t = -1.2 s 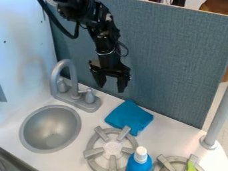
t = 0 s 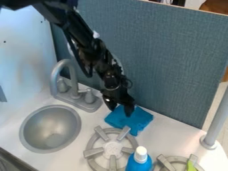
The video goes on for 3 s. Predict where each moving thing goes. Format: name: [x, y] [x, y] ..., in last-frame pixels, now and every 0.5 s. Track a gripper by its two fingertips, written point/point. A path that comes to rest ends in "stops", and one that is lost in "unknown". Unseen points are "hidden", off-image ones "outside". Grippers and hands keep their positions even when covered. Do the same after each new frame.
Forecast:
blue folded cloth: [129, 117] [129, 118] [135, 121] [150, 130] [164, 138] [164, 138] [158, 134]
black robot gripper: [112, 111]/[128, 117] [115, 114]/[130, 120] [120, 118]/[136, 125] [134, 126]/[149, 135] [148, 134]/[164, 145] [142, 128]/[157, 138] [126, 118]/[141, 125]

